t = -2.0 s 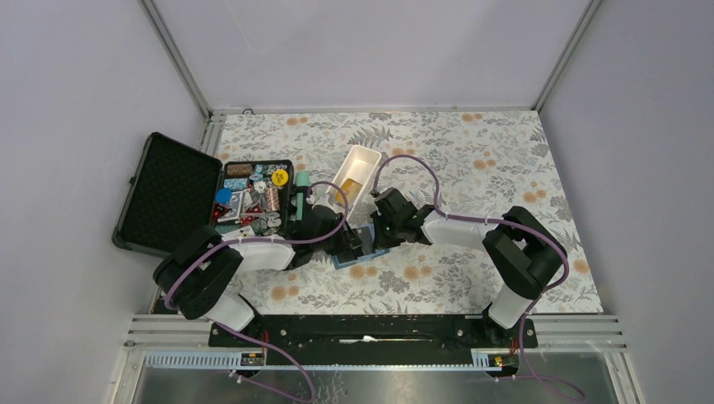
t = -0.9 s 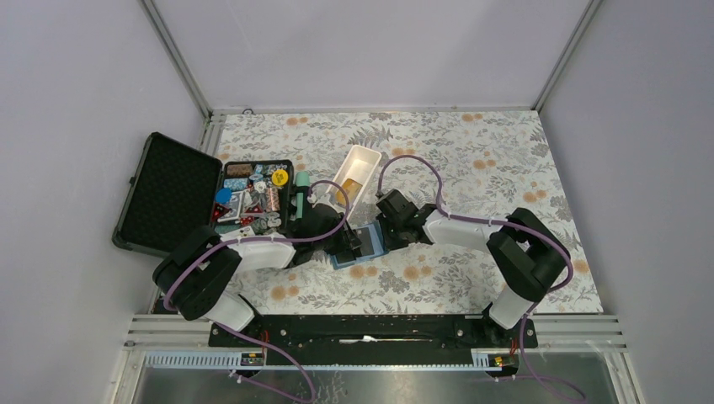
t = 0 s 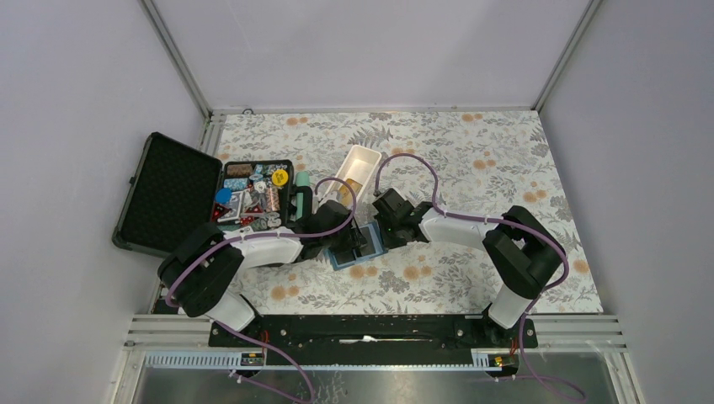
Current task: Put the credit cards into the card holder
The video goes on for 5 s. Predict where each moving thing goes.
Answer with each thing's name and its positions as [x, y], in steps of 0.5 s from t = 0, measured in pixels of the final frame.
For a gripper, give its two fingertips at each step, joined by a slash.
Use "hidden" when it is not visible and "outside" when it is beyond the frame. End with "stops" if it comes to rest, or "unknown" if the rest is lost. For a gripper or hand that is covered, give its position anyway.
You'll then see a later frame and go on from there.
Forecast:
robot's left gripper: [355, 246]/[366, 242] [355, 250]/[367, 246] [352, 256]/[366, 251] [353, 258]/[363, 255] [356, 258]/[360, 257] [355, 255]/[364, 254] [337, 243]/[361, 239] [311, 264]/[336, 257] [317, 260]/[329, 256] [322, 255]/[329, 252] [323, 254]/[329, 252]
robot's right gripper: [386, 246]/[386, 246] [386, 246]/[386, 246] [383, 246]/[383, 246] [382, 246]/[382, 246] [382, 246]/[382, 246] [386, 248]/[386, 248] [388, 239]/[398, 237] [378, 248]/[390, 246] [372, 249]/[382, 247] [369, 250]/[375, 249] [366, 252]/[372, 251]

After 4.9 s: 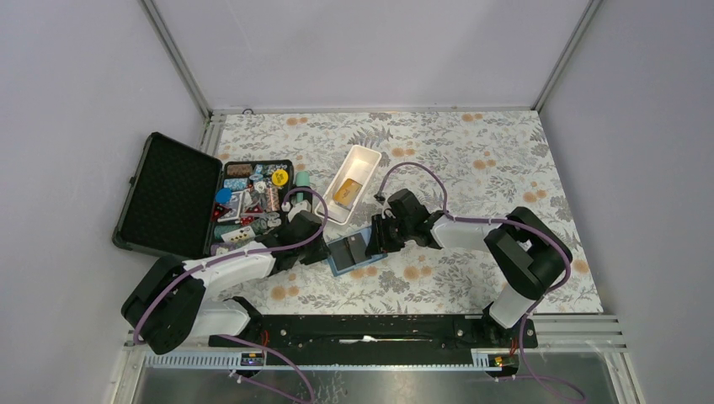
robot's left gripper: [323, 254]/[329, 252] [324, 254]/[329, 252] [326, 252]/[330, 251] [327, 252]/[331, 251] [329, 253]/[332, 252] [316, 252]/[329, 248] [298, 220]/[321, 209] [304, 211]/[320, 203] [310, 209]/[318, 205] stops
robot's right gripper: [367, 252]/[372, 252] [364, 250]/[370, 249] [360, 249]/[366, 249] [354, 248]/[360, 247] [340, 258]/[345, 256] [350, 252]/[359, 249] [342, 215]/[358, 206] [328, 219]/[341, 207] [327, 222]/[338, 210] [326, 223]/[335, 213] [327, 220]/[332, 215]

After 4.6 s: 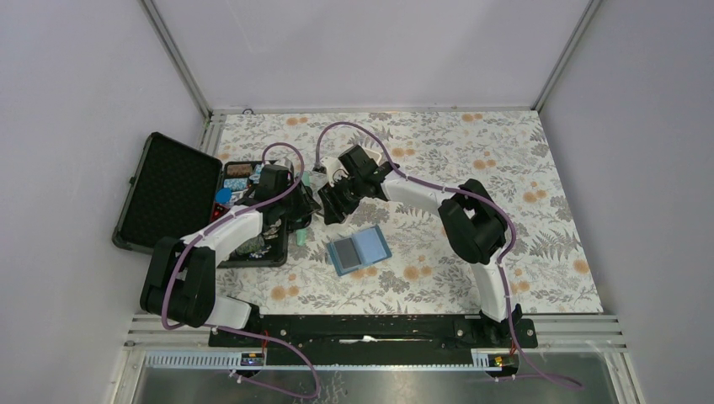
black credit card: hidden hidden [332, 212] [342, 206] [363, 218] [368, 241] [364, 244] [361, 247] stops
robot's left gripper: [313, 210]/[319, 207] [313, 210]/[318, 207] [312, 209]/[318, 206] [308, 202]/[317, 198] [321, 251]/[338, 245] [324, 257]/[340, 250] [326, 257]/[340, 251] [330, 254]/[340, 250] stops
robot's right gripper: [326, 223]/[334, 214] [329, 218]/[332, 215] [333, 213]/[333, 212] [342, 196]/[342, 196] [375, 228]/[375, 228] [372, 237]/[372, 237] [369, 242]/[369, 242] [366, 243]/[366, 243] [366, 244]/[366, 244] [366, 246]/[366, 246] [361, 248]/[361, 248]

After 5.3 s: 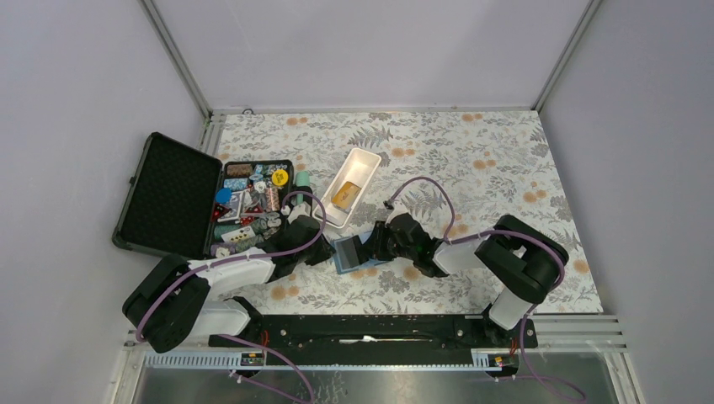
black credit card: [356, 250] [353, 253] [350, 255] [347, 257] [345, 259] stops
robot's right gripper: [360, 249]/[362, 249] [359, 251]/[364, 251] [352, 257]/[359, 256] [351, 258]/[357, 257] [350, 261]/[354, 261] [346, 262]/[354, 261] [346, 261]/[355, 259] [348, 260]/[357, 258] [348, 261]/[353, 260] [346, 264]/[351, 263] [346, 248]/[365, 244]

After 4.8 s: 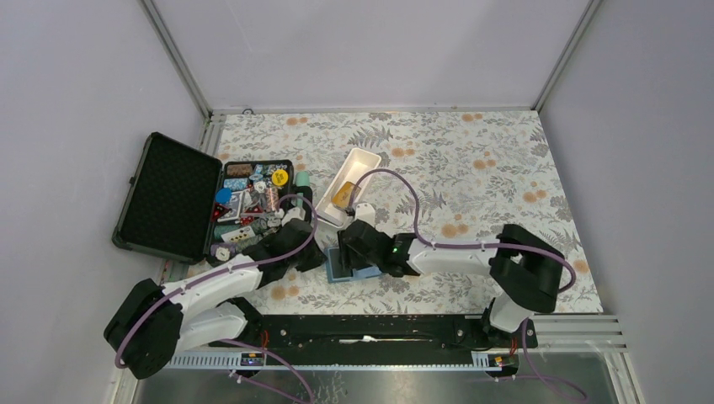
blue card holder: [355, 263] [358, 259] [360, 259] [364, 260] [357, 260] [356, 260] [355, 260] [359, 258] [366, 258] [383, 264] [385, 266]
black credit card: [340, 263] [345, 259] [348, 259] [362, 259] [363, 261] [363, 260] [363, 259] [366, 259] [371, 260] [386, 266] hidden
robot's left gripper: [325, 258]/[326, 258] [332, 250]/[333, 250] [341, 246]/[344, 245] [356, 244]/[361, 243] [377, 246]/[383, 245] [354, 228]/[374, 225] [317, 257]/[335, 253] [326, 256]/[327, 256] [353, 244]/[354, 244] [381, 250]/[382, 250] [397, 265]/[398, 265]
robot's right gripper: [341, 259]/[357, 254] [379, 246]/[397, 245] [379, 253]/[394, 254] [381, 253]/[394, 255] [395, 239]/[410, 241] [401, 239]/[418, 241] [401, 243]/[417, 245] [400, 245]/[416, 247] [396, 250]/[412, 251] [401, 244]/[417, 248] [399, 245]/[414, 253]

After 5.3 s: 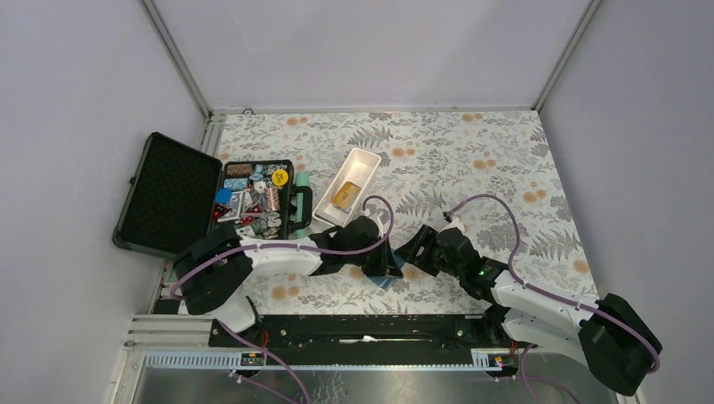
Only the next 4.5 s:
blue card holder: [386, 268] [385, 271] [385, 272] [385, 271] [385, 271] [389, 269] [380, 245] [363, 223] [373, 233] [373, 231]
robot's left gripper: [401, 275]/[402, 275] [404, 279]/[404, 279] [390, 273]/[410, 275] [356, 267]/[376, 264] [362, 274]/[371, 272] [373, 275]/[373, 275] [365, 250]/[366, 250] [349, 236]/[349, 236] [356, 245]/[356, 245] [349, 231]/[360, 239]
robot's right gripper: [396, 251]/[410, 259] [392, 261]/[403, 267] [398, 263]/[398, 263] [398, 262]/[398, 262] [398, 262]/[398, 262] [399, 260]/[399, 260] [385, 233]/[402, 235] [378, 234]/[388, 228] [371, 229]/[377, 220] [373, 225]/[373, 224]

